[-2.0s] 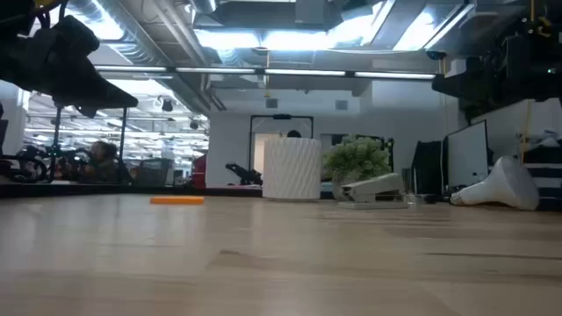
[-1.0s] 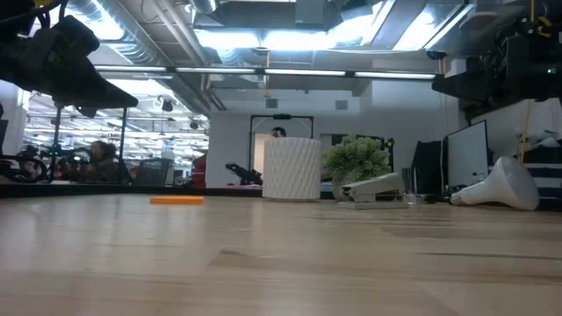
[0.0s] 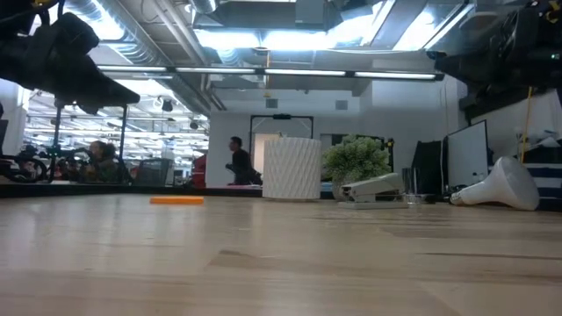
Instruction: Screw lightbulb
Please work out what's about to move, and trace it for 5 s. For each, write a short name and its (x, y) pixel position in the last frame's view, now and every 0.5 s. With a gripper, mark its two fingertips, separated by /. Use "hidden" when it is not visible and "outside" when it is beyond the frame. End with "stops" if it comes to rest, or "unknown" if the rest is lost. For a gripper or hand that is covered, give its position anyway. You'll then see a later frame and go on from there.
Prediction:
chrome lamp socket with black cord: (410, 190) (410, 190) (410, 190) (410, 190) (410, 190) (410, 190) (410, 190) (411, 190) (413, 190) (417, 170) (409, 118)
robot's left gripper: (139, 98)/(139, 98) (145, 80)/(145, 80) stops
robot's right gripper: (434, 67)/(434, 67) (434, 68)/(434, 74) (422, 60)/(428, 64) (405, 56)/(412, 54) (401, 112)/(406, 111) (408, 155)/(412, 152) (401, 158)/(404, 156) (410, 170)/(414, 168) (411, 169)/(411, 169) (415, 153)/(415, 153) (405, 100)/(405, 100)

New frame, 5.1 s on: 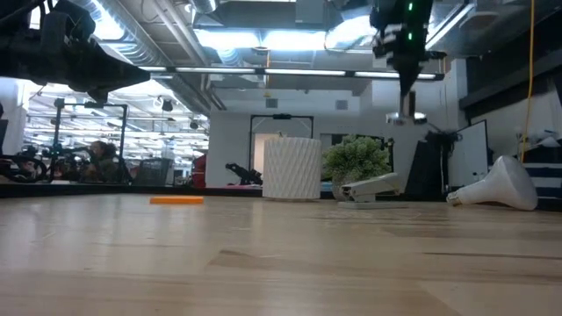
chrome lamp socket with black cord: (407, 111) (369, 66) (345, 65) (344, 125) (340, 163) (337, 168) (335, 173) (321, 187) stops
gray stapler: (373, 191) (373, 191) (373, 191) (373, 191) (374, 191) (384, 192) (393, 192) stops
robot's right gripper: (405, 92)/(405, 92) (377, 39)/(377, 39) (357, 31)/(357, 31) (357, 95)/(357, 95) (354, 135)/(354, 135) (350, 151)/(350, 151) (349, 141)/(349, 141) (336, 132)/(333, 133) (359, 90)/(357, 92) (396, 43)/(397, 47) (404, 70)/(408, 70)

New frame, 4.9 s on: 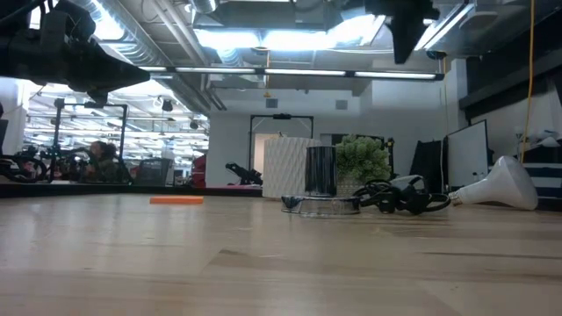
chrome lamp socket with black cord: (321, 187) (321, 187) (321, 187) (321, 187) (321, 187) (321, 187) (321, 187) (321, 187) (316, 187) (304, 186) (292, 186)
white lightbulb: (501, 186) (501, 186) (501, 186) (509, 186) (514, 183) (474, 181) (431, 181) (399, 181) stops
robot's right gripper: (401, 64)/(404, 63) (443, 108)/(447, 108) (502, 144)/(506, 142) (509, 178)/(513, 177) (545, 200)/(554, 201) (523, 209)/(533, 213) (468, 193)/(475, 198) (421, 122)/(423, 127) (423, 121)/(422, 127) (432, 160)/(427, 160) (463, 155)/(455, 158)

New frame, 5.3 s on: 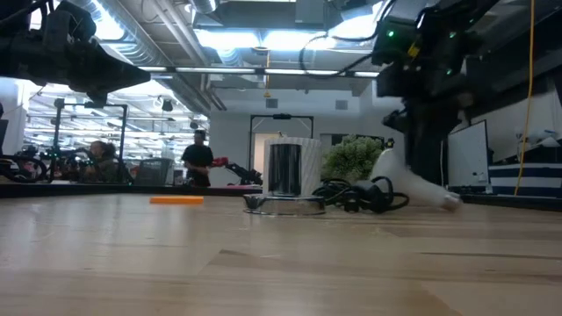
white lightbulb: (404, 183) (396, 183) stops
robot's right gripper: (415, 159)/(409, 161) (413, 196)/(411, 196) (387, 173)/(385, 175) (367, 162)/(366, 164) (396, 174)/(397, 174) (396, 174)/(398, 175) (397, 174)/(398, 175) (411, 171)/(412, 172) stops

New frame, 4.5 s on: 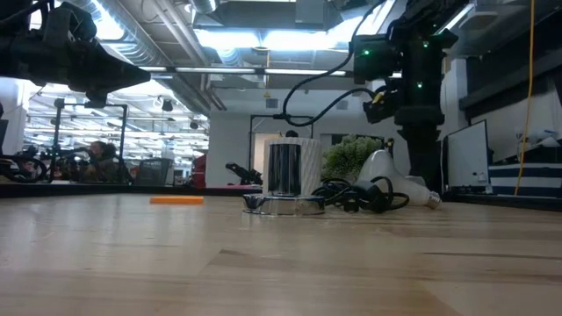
white lightbulb: (392, 183) (392, 183) (392, 183) (392, 183) (392, 183) (391, 183) (390, 183) (387, 183) (378, 183) (367, 183) (360, 183)
robot's right gripper: (415, 172)/(416, 171) (413, 172)/(414, 172) (412, 170)/(413, 172) (415, 181)/(410, 182) (404, 180)/(392, 180) (406, 201)/(389, 197) (404, 201)/(387, 197) (400, 200)/(386, 195) (374, 187)/(373, 187) (372, 186)/(373, 187) (367, 194)/(367, 195)

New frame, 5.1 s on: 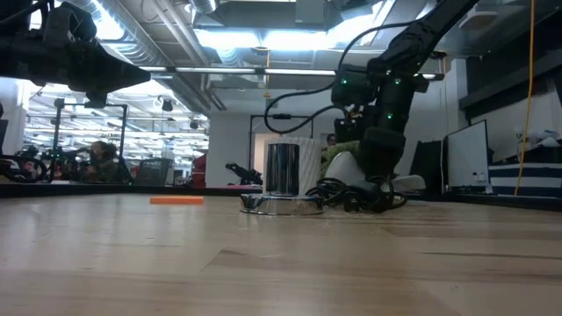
white lightbulb: (358, 183) (353, 182) (354, 179) (343, 131) (316, 67) (316, 57) (303, 63) (290, 69) (281, 80) (278, 92) (278, 95)
robot's right gripper: (366, 193)/(366, 195) (362, 192)/(361, 193) (363, 189)/(363, 190) (355, 146)/(355, 149) (321, 69)/(316, 80) (324, 65)/(315, 76) (321, 44)/(311, 52) (286, 66)/(279, 74) (274, 101)/(267, 107) (272, 114)/(266, 118) (271, 117)/(266, 120)

